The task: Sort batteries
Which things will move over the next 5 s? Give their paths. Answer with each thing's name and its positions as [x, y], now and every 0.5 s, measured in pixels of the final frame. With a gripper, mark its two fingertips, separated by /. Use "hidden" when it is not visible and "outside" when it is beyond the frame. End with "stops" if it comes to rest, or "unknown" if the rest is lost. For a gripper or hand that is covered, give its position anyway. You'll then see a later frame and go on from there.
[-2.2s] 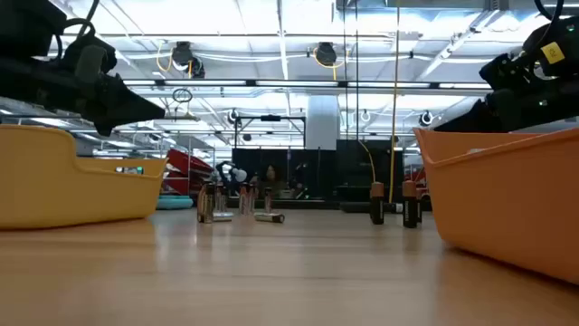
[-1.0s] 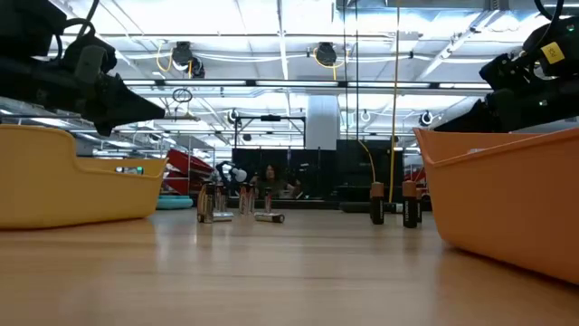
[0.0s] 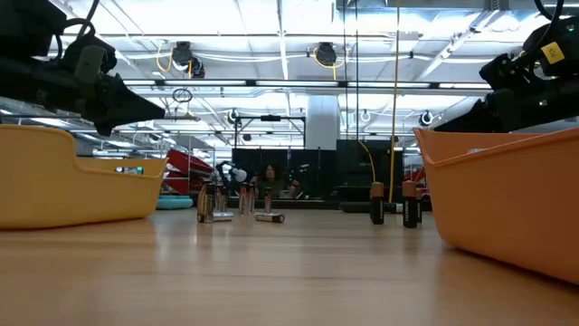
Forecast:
robot's left gripper: [164, 115]/[165, 114] [164, 114]/[165, 114] [165, 114]/[165, 113] [171, 86]/[171, 85] [197, 107]/[198, 107] [213, 111]/[216, 110] [217, 142]/[219, 143] [222, 169]/[225, 173] [222, 178]/[225, 181] [220, 173]/[223, 176] [212, 173]/[211, 173]
robot's right gripper: [433, 131]/[433, 131] [431, 124]/[431, 124] [432, 124]/[432, 124] [428, 97]/[427, 103] [396, 87]/[397, 92] [360, 94]/[362, 98] [342, 119]/[345, 121] [346, 128]/[349, 129] stops

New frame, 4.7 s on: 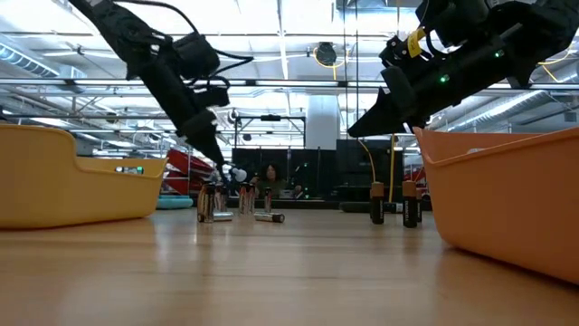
silver and black battery: [218, 199] [208, 209] [208, 209] [208, 209] [207, 209] [206, 209] [206, 209] [207, 209] [210, 209] [217, 209] [218, 209]
robot's left gripper: [219, 160]/[222, 162] [213, 177]/[215, 176] [205, 170]/[204, 168] [206, 186]/[202, 187] [208, 192]/[207, 193] [213, 142]/[212, 142] [112, 103]/[110, 99] [125, 128]/[120, 114] [203, 140]/[204, 136] [205, 180]/[200, 180] [206, 200]/[203, 201]
robot's right gripper: [347, 131]/[350, 132] [347, 130]/[350, 131] [349, 134]/[351, 135] [350, 135]/[353, 136] [350, 135]/[353, 136] [353, 135]/[355, 136] [344, 122]/[347, 123] [336, 114]/[339, 116] [327, 121]/[329, 123] [331, 116]/[333, 118] [332, 118]/[334, 120]

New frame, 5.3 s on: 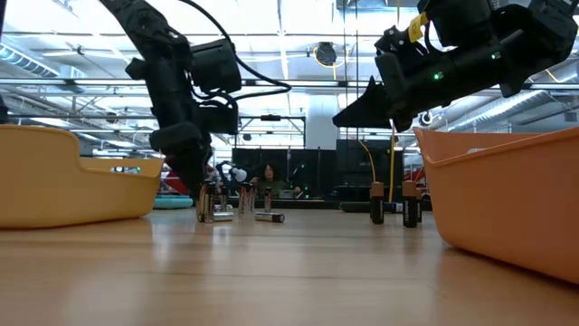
silver and black battery: [200, 202] [166, 125] hidden hidden hidden hidden hidden hidden hidden hidden hidden
silver and black battery: [205, 202] [205, 202] [205, 202] [205, 202] [203, 201] [204, 139] [97, 112] hidden hidden hidden hidden
silver and black battery: [210, 204] [210, 204] [210, 204] [210, 204] [210, 204] [210, 204] [210, 204] [210, 204] [210, 204] [213, 206] [232, 218]
robot's left gripper: [204, 201]/[203, 201] [162, 126]/[161, 123] [154, 137]/[149, 127] [207, 167]/[199, 163] [215, 200]/[205, 201] [206, 134]/[204, 133] [96, 135]/[87, 126] [167, 147]/[163, 141] [208, 180]/[198, 176] [221, 203]/[217, 207] [218, 232]/[218, 234]

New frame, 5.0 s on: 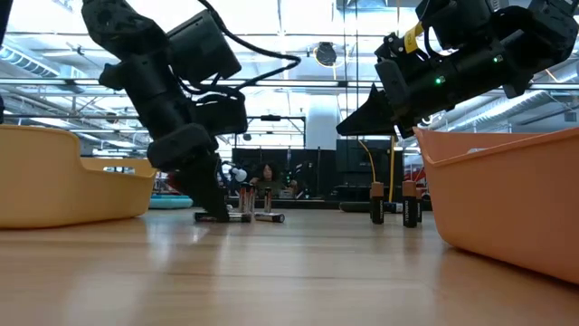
orange plastic bin: [518, 203] [518, 203] [518, 203] [518, 203] [518, 203] [518, 203] [518, 203] [528, 201] [544, 198] [544, 198] [533, 185]
silver and black battery: [232, 218] [184, 235] [167, 276] [312, 281] [525, 292] [531, 291] stops
silver and black battery: [213, 217] [222, 217] [158, 215] [153, 216] [147, 216] stops
robot's left gripper: [218, 232]/[218, 234] [222, 225]/[221, 226] [189, 140]/[182, 133] [182, 108]/[164, 89] [217, 132]/[180, 97] [229, 143]/[207, 127] [214, 112]/[194, 94] [212, 111]/[198, 91] [209, 113]/[193, 90] [201, 124]/[179, 111] [198, 126]/[173, 113]
robot's right gripper: [336, 127]/[339, 129] [336, 126]/[339, 128] [340, 130]/[343, 132] [341, 127]/[343, 131] [358, 109]/[358, 112] outside/[399, 8] outside/[451, 66] outside/[457, 206] outside/[453, 206] [574, 208]/[413, 190] outside/[435, 263]

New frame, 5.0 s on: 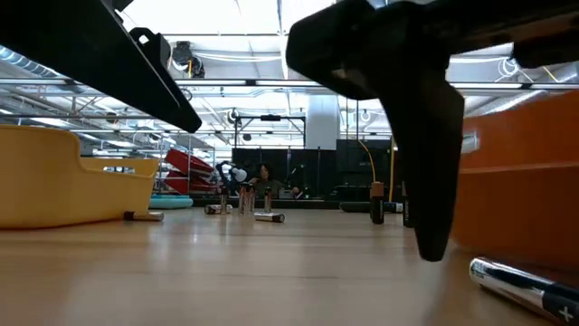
orange plastic bin: [534, 185] [525, 196] [524, 197] [522, 197] [521, 197] [521, 197] [528, 197] [536, 197] [544, 197] stops
silver and black battery: [532, 291] [528, 292] [460, 292] [386, 291] [400, 291] [467, 290] [504, 284] [540, 277] [575, 270] hidden hidden
robot's left gripper: [198, 126]/[173, 113] [195, 128]/[167, 113] [192, 130]/[160, 114] [142, 137]/[37, 94] [213, 97]/[143, 45] [323, 112]/[269, 83] [377, 112]/[307, 91] [455, 190]/[397, 193] [539, 215]/outside [474, 218]/[509, 246] [307, 142]/[310, 146]
robot's right gripper: outside/[439, 264] [571, 310]/[418, 262] [445, 276]/[390, 262] [425, 220]/[374, 214] outside outside outside outside outside outside outside

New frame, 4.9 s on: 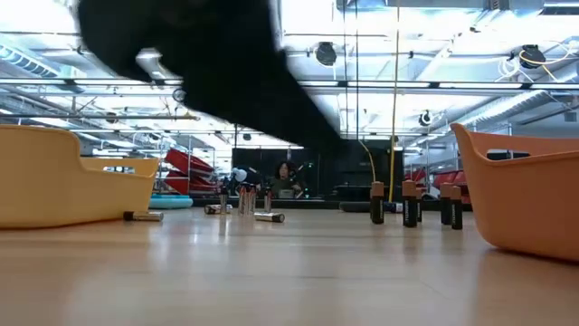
orange plastic bin: [542, 194] [542, 194] [547, 193] [553, 192] [543, 193] [529, 195] [518, 197] stops
silver and black battery: hidden hidden hidden hidden hidden hidden [286, 221] [250, 219] [214, 216] [192, 214] [187, 214]
robot's left gripper: [332, 142]/[337, 150] [189, 76]/[182, 54] [147, 58]/[136, 31] [146, 58]/[135, 32] [145, 59]/[133, 33] [144, 60]/[128, 33] [166, 84]/[155, 62] [216, 169]/[225, 170] [212, 194]/[221, 197] [194, 200]/[206, 205] [208, 169]/[218, 170]
robot's right gripper: outside outside/[519, 1] outside outside outside/[478, 237] [452, 164]/[398, 146] [286, 2]/[285, 13] outside outside outside/[301, 1] outside

